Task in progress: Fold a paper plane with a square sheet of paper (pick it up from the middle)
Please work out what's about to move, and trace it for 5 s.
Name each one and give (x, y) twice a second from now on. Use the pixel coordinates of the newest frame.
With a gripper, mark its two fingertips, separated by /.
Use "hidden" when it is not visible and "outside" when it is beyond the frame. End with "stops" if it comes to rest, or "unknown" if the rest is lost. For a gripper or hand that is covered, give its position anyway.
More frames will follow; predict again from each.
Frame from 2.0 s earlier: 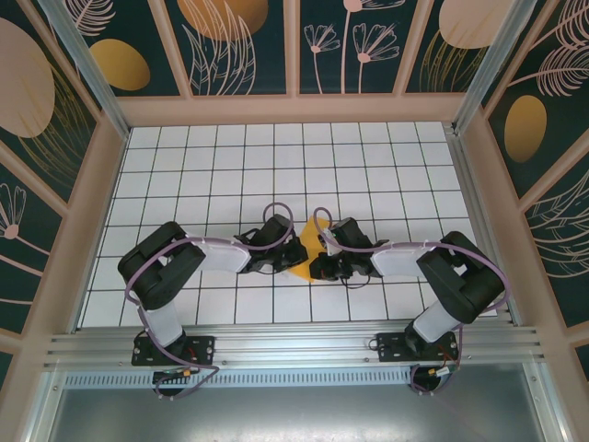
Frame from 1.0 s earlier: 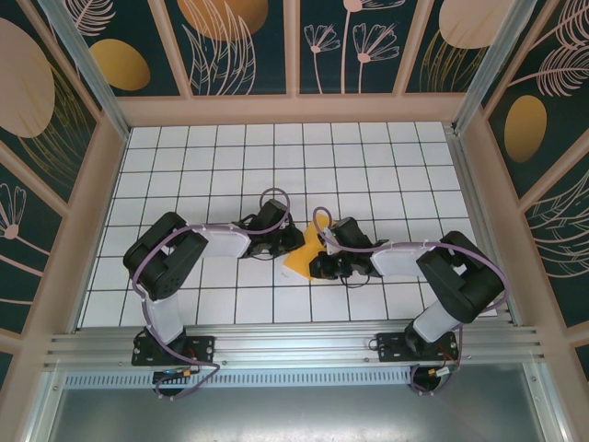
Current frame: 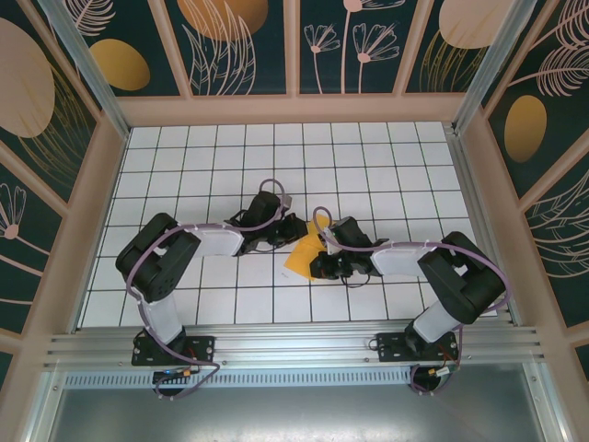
robot's left gripper: (307, 232)/(308, 231) (305, 238)/(306, 237) (301, 232)/(303, 232) (296, 221)/(299, 221) (306, 244)/(307, 244) stops
robot's right gripper: (311, 273)/(313, 273) (311, 273)/(313, 273) (311, 273)/(313, 273) (313, 250)/(324, 251) (324, 251)/(337, 256) (322, 254)/(334, 259) (323, 254)/(331, 258) (319, 251)/(326, 255) (318, 250)/(325, 253) (316, 246)/(322, 250) (317, 250)/(318, 251)

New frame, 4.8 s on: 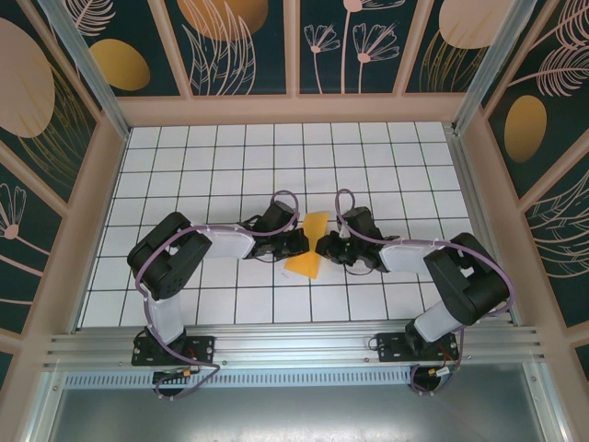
orange sheet of paper: (308, 245) (319, 229) (336, 221) (324, 239) (306, 241) stops
robot's left gripper: (307, 248)/(308, 248) (304, 239)/(307, 238) (263, 229)/(267, 227) (210, 236)/(213, 233) (230, 240)/(240, 234) (280, 242)/(288, 238) (285, 242)/(295, 238) (287, 245)/(297, 240) (289, 243)/(298, 238) (287, 246)/(297, 242) (291, 240)/(301, 235)
robot's right gripper: (316, 249)/(319, 251) (320, 247)/(321, 247) (343, 218)/(344, 218) (307, 249)/(309, 248) (295, 237)/(311, 237) (327, 235)/(338, 238) (322, 236)/(330, 239) (317, 237)/(325, 240) (319, 239)/(327, 242) (315, 240)/(324, 242) (320, 236)/(330, 239)

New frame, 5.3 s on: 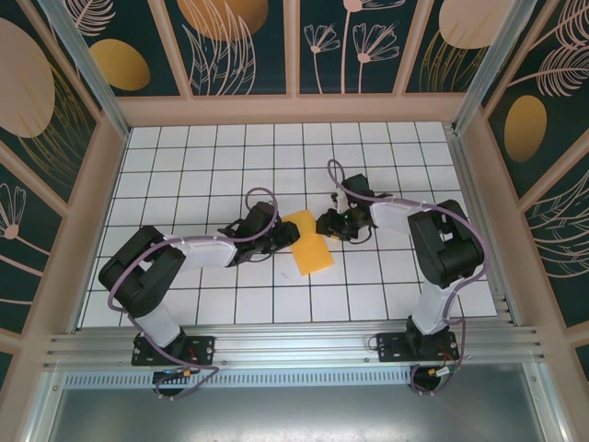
robot's left gripper: (287, 238)/(296, 233) (287, 241)/(294, 238) (283, 237)/(294, 235) (289, 264)/(306, 273) (298, 262)/(316, 276) (304, 264)/(310, 268) (300, 260)/(310, 268) (292, 261)/(311, 276) (299, 255)/(305, 260) (305, 260)/(305, 260) (296, 263)/(296, 263)
robot's right gripper: (317, 232)/(327, 235) (316, 236)/(321, 237) (319, 247)/(319, 247) (315, 242)/(316, 242) (314, 241)/(315, 241) (314, 242)/(315, 242) (315, 243)/(315, 243) (313, 240)/(313, 240) (313, 242)/(314, 242) (313, 243)/(314, 243) (313, 237)/(320, 241)

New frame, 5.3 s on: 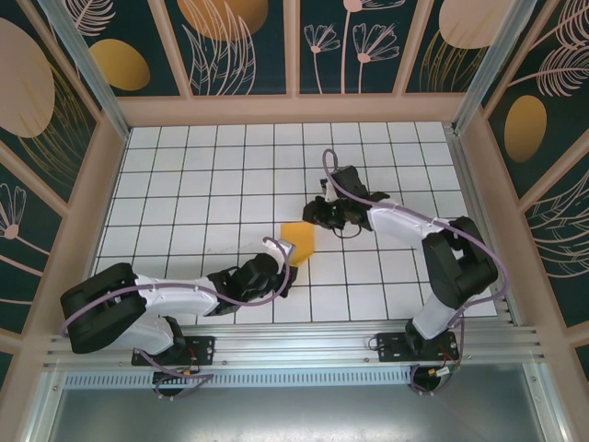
robot's right gripper: (304, 218)/(310, 220) (299, 238)/(300, 238) stops

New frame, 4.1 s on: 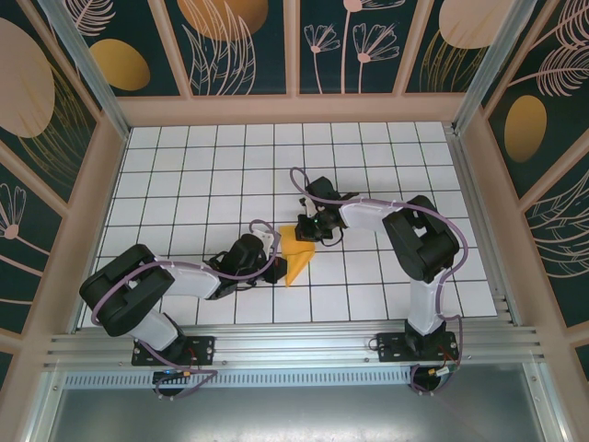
robot's right gripper: (298, 239)/(299, 239) (298, 239)/(299, 239) (298, 239)/(299, 239) (298, 238)/(299, 238) (297, 237)/(299, 237) (298, 238)/(298, 238) (298, 238)/(298, 238) (298, 238)/(298, 238) (298, 238)/(298, 238) (301, 234)/(303, 234) (301, 253)/(302, 253)

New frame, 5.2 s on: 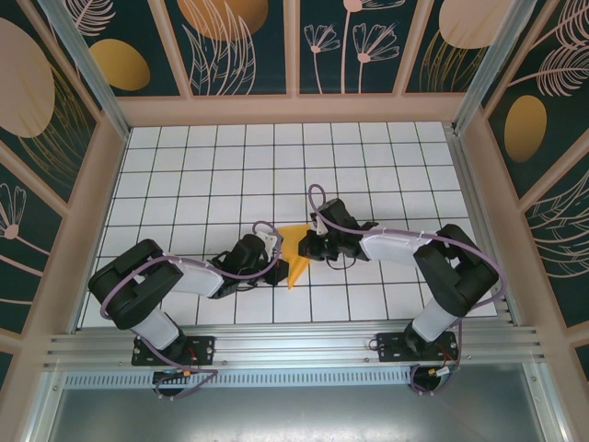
robot's right gripper: (299, 252)/(300, 252) (302, 258)/(302, 258) (308, 251)/(309, 252) (311, 254)/(312, 254) (314, 252)/(315, 253) (307, 254)/(307, 254) (304, 263)/(304, 263) (301, 267)/(301, 267) (300, 270)/(300, 271) (296, 275)/(296, 275) (292, 279)/(292, 279)

